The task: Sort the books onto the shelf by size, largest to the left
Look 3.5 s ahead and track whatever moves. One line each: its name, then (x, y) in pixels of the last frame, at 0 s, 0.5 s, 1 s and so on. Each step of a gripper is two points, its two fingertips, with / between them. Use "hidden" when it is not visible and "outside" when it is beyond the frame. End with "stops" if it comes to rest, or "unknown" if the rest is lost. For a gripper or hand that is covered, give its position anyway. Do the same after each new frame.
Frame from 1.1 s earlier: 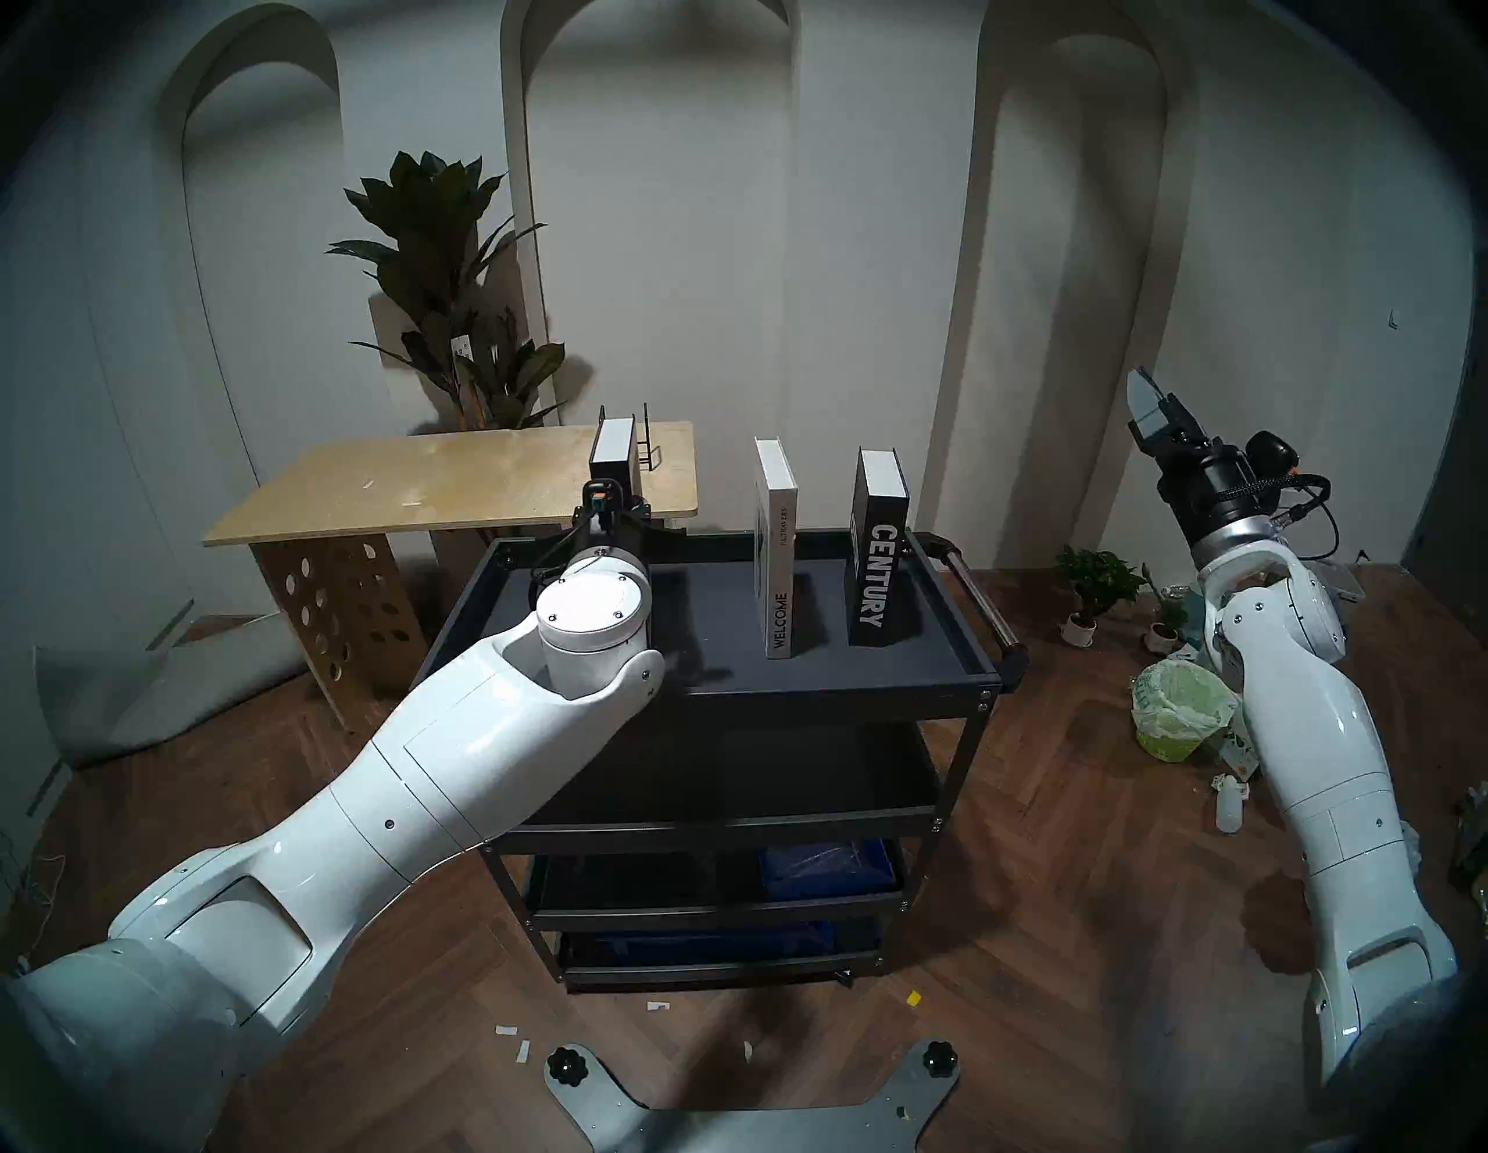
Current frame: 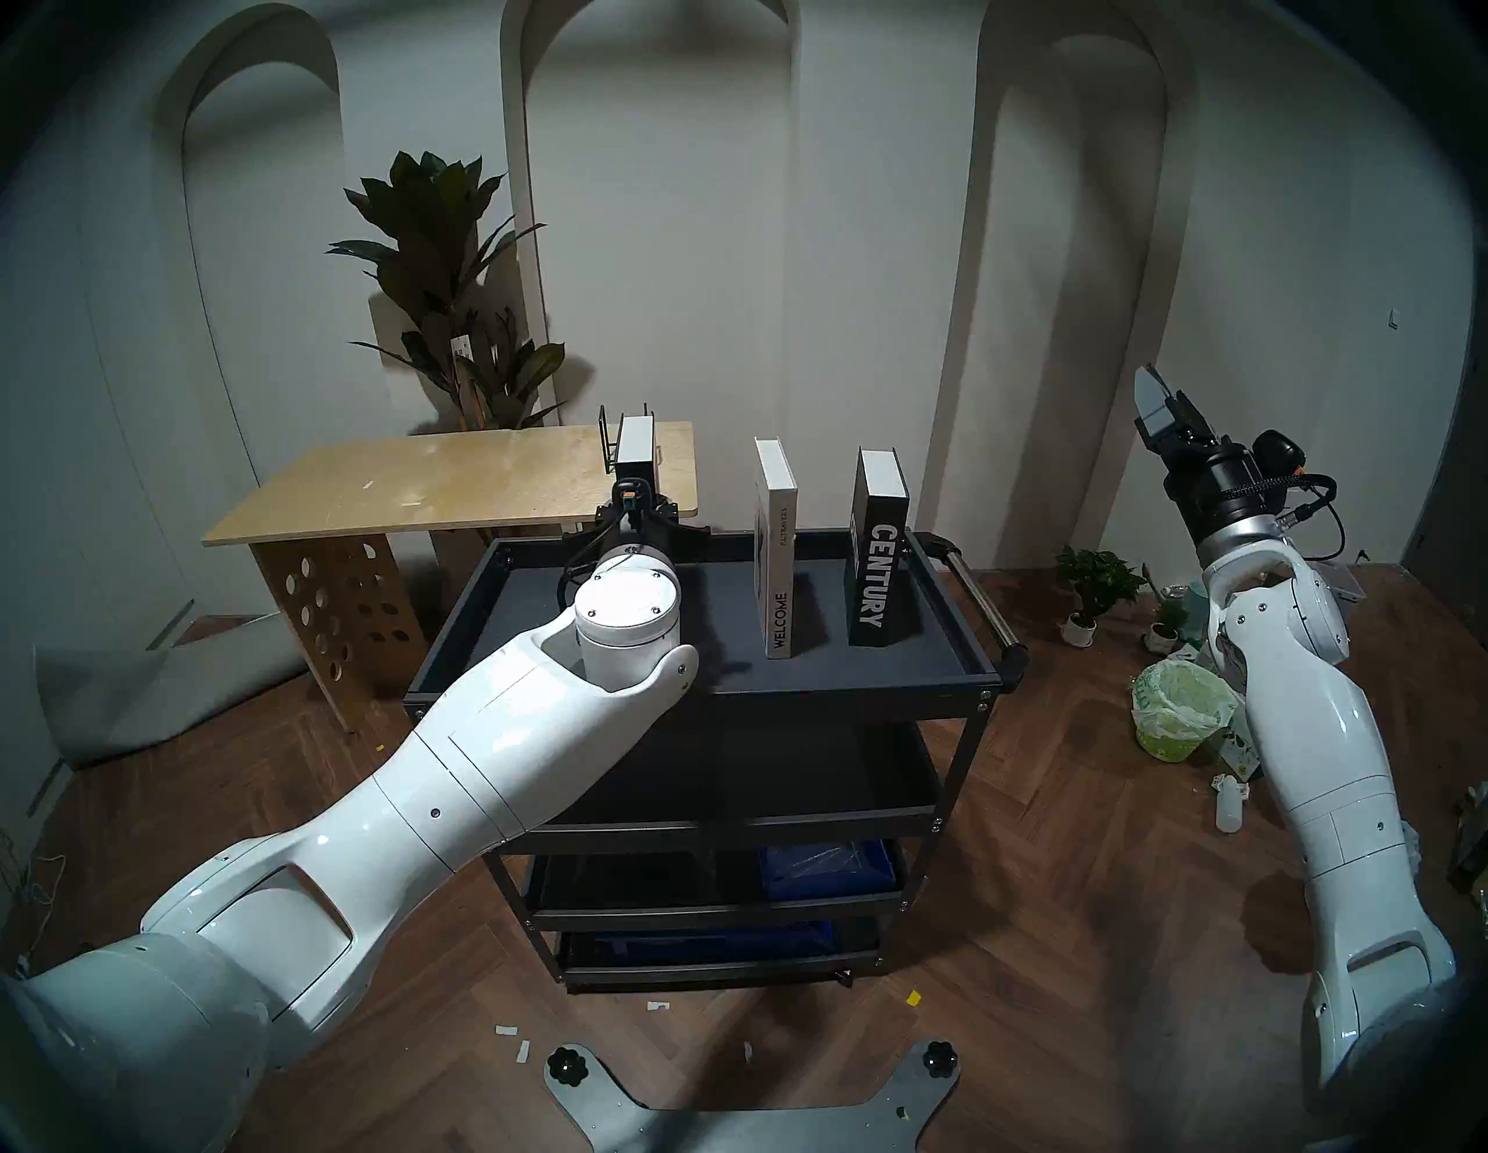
robot's left gripper: (620, 498)/(647, 496) (605, 495)/(674, 493) (600, 451)/(676, 450) (584, 376)/(672, 380) (508, 428)/(592, 440) (478, 501)/(554, 518) (461, 532)/(535, 550) (451, 540)/(524, 556)
robot's right gripper: (1165, 389)/(1129, 366) (1170, 389)/(1134, 366) (1174, 387)/(1139, 364) (1156, 386)/(1120, 364) (1107, 409)/(1062, 390) (1110, 439)/(1054, 429) (1086, 495)/(1032, 485) (1048, 521)/(997, 512)

